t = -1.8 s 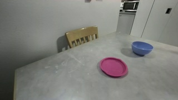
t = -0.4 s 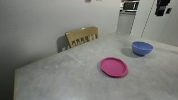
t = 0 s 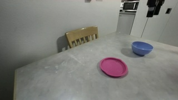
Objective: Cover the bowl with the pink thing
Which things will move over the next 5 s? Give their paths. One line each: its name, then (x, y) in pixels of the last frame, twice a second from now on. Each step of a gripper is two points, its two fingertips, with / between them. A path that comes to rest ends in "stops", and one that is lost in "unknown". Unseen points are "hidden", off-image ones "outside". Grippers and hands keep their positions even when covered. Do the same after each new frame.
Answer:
pink plastic lid: (114, 67) (114, 67) (114, 67) (114, 67) (114, 67) (114, 67) (114, 67) (114, 67) (109, 65) (101, 61) (104, 60)
gripper: (155, 15)/(149, 17) (136, 30)/(127, 34) (135, 29)/(124, 33) (118, 47)/(108, 52) (111, 57)/(102, 63) (109, 60)/(97, 65) (112, 65)/(100, 71) (106, 65)/(97, 72) (97, 64)/(92, 70) (94, 65)/(92, 67) (95, 66)/(94, 67)

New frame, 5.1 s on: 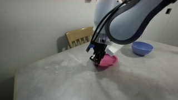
pink plastic lid: (105, 59) (123, 48) (139, 38) (148, 35) (151, 29) (145, 30) (139, 38) (144, 46) (149, 42) (151, 42) (155, 45)
blue bowl: (142, 48) (142, 48) (142, 48) (142, 48) (142, 48) (142, 48) (143, 48) (147, 49) stops
gripper: (98, 65)/(96, 66) (112, 54)/(111, 55) (125, 47)/(124, 49) (136, 44)/(135, 45) (139, 36)/(138, 37) (139, 35)/(138, 36) (135, 45)/(135, 46) (140, 52)/(139, 53) (145, 46)/(144, 47) (147, 46)/(147, 47) (152, 50)/(151, 51)

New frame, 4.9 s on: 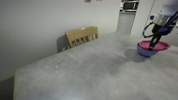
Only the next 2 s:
pink plastic lid: (154, 45) (156, 44) (152, 45) (149, 45) (149, 44)
gripper: (150, 50)/(150, 50) (152, 48)/(151, 49) (145, 48)/(145, 48) (143, 49)/(143, 50) (146, 46)/(144, 49)

